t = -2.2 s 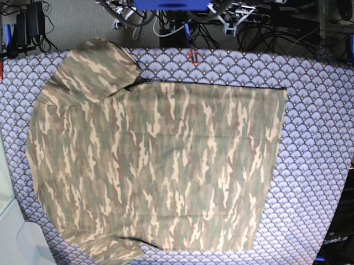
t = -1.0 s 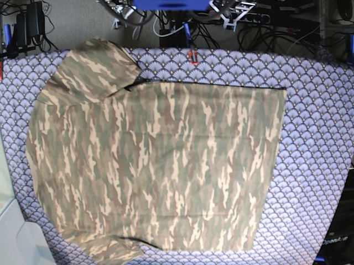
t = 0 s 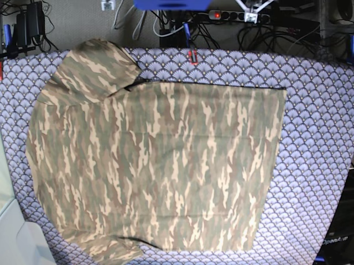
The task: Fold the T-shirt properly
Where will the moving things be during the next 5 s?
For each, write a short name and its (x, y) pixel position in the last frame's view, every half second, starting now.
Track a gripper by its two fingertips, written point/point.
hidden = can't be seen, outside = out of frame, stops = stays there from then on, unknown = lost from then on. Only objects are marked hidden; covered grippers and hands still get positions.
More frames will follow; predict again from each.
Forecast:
robot's left gripper: (244, 3)/(244, 3) (244, 13)/(244, 13) (255, 29)/(254, 29) (279, 42)/(265, 39) (298, 56)/(285, 56) (303, 61)/(291, 62) (303, 62)/(291, 63) (303, 61)/(291, 63) (310, 84)/(298, 86) (298, 105)/(286, 108) (293, 91)/(282, 94)
robot's right gripper: outside (93, 9)/(91, 9) (71, 35)/(68, 36) (39, 61)/(30, 62) (66, 58)/(55, 59) (73, 67)/(62, 68) (74, 68)/(63, 68) (84, 70)/(78, 69) (87, 70)/(86, 70) (92, 73)/(91, 73) (92, 73)/(91, 73)

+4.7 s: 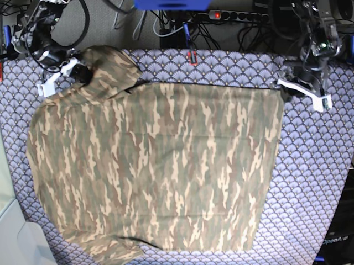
camouflage T-shirt: (149, 160) (149, 160) (150, 161) (150, 161) (147, 154) (145, 155) (147, 168) (147, 180) (147, 186) stops
robot's left gripper: (294, 97)/(283, 100) (293, 96)/(283, 100) (289, 95)/(274, 101) (278, 97)/(278, 97) (274, 95)/(273, 95) (294, 117)/(293, 117) (292, 137)/(292, 137) (273, 159)/(272, 159) (278, 182)/(277, 182) (268, 184)/(267, 184) (271, 191)/(270, 191)
robot's right gripper: (92, 73)/(91, 73) (92, 73)/(91, 73) (96, 74)/(95, 74) (96, 74)/(95, 74) (84, 63)/(83, 63) (77, 80)/(76, 81) (67, 126)/(66, 126) (59, 158)/(58, 158) (68, 176)/(67, 176) (63, 185)/(62, 185) (67, 184)/(66, 184)

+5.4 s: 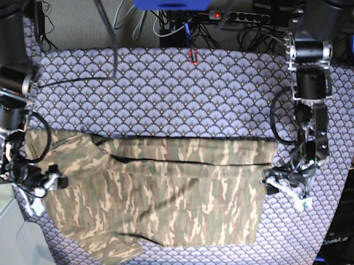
camouflage T-shirt: (146, 189) (146, 189) (146, 189) (146, 189) (147, 189) (147, 189) (146, 183) (147, 162) (148, 147) (149, 142) (149, 137)
robot's left gripper: (286, 187)/(265, 192) (274, 160)/(253, 163) (270, 152)/(249, 155) (269, 150)/(248, 154) (282, 143)/(264, 151) (271, 147)/(263, 151) (273, 147)/(272, 147) (284, 133)/(283, 133) (285, 94)/(284, 94) (285, 93)/(284, 93) (300, 95)/(285, 99)
robot's right gripper: (67, 184)/(54, 184) (44, 152)/(32, 152) (44, 139)/(32, 138) (50, 140)/(47, 139) (50, 140)/(48, 140) (50, 140)/(49, 140) (48, 136)/(47, 136) (35, 110)/(34, 110) (41, 86)/(40, 86) (30, 87)/(28, 88) (29, 82)/(16, 85)

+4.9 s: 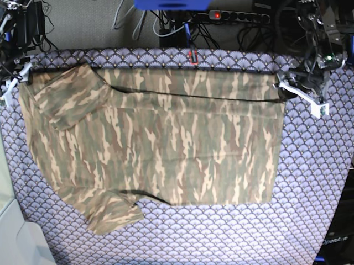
robot's left gripper: (295, 95)/(279, 99) (322, 113)/(307, 118) (321, 125)/(306, 129) (321, 125)/(306, 130) (319, 122)/(304, 126) (319, 122)/(304, 126) (315, 121)/(300, 125) (314, 132)/(300, 137) (315, 140)/(300, 146) (311, 140)/(296, 145) (308, 137)/(293, 143)
robot's right gripper: (31, 82)/(17, 84) (3, 143)/outside (50, 199)/(39, 200) (48, 188)/(36, 187) (44, 176)/(32, 172) (51, 173)/(39, 171) (55, 169)/(42, 168) (54, 167)/(53, 167) (44, 170)/(43, 170) (45, 169)/(44, 169) (45, 186)/(35, 187)

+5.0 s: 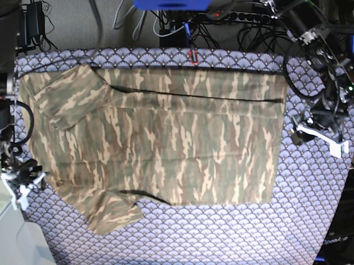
robot's left gripper: (308, 137)/(293, 143) (304, 133)/(290, 139) (303, 131)/(289, 136) (304, 134)/(290, 140) (277, 168)/(262, 170) (275, 186)/(260, 189) (280, 181)/(266, 186) (276, 180)/(261, 185) (268, 180)/(264, 181) (272, 176)/(271, 177) (272, 172)/(271, 172)
robot's right gripper: (45, 186)/(35, 187) (39, 176)/(28, 174) (46, 161)/(35, 160) (48, 160)/(46, 160) (50, 159)/(49, 159) (51, 158)/(50, 158) (52, 158)/(50, 158) (54, 159)/(52, 159) (54, 159)/(52, 159) (52, 157)/(51, 157) (38, 162)/(37, 162)

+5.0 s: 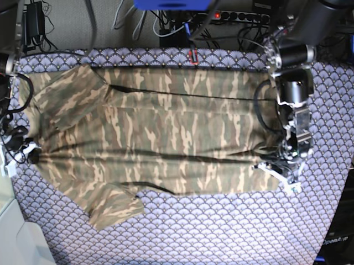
camouflage T-shirt: (149, 134) (148, 132) (146, 125) (145, 119) (143, 112) (144, 108) (144, 105) stops
robot's left gripper: (272, 172)/(271, 172) (274, 165)/(273, 165) (280, 158)/(279, 158) (288, 145)/(287, 145) (283, 131)/(282, 131) (282, 125)/(281, 125) (283, 121)/(282, 121) (280, 110)/(279, 110) (286, 103)/(270, 102) (284, 103)/(268, 101) (284, 102)/(268, 100)
robot's right gripper: (38, 162)/(37, 162) (41, 152)/(40, 153) (29, 142)/(27, 142) (21, 128)/(20, 128) (21, 116)/(19, 116) (18, 104)/(16, 104) (20, 95)/(19, 95) (21, 90)/(19, 90) (24, 85)/(14, 86) (21, 85)/(9, 86) (10, 93)/outside

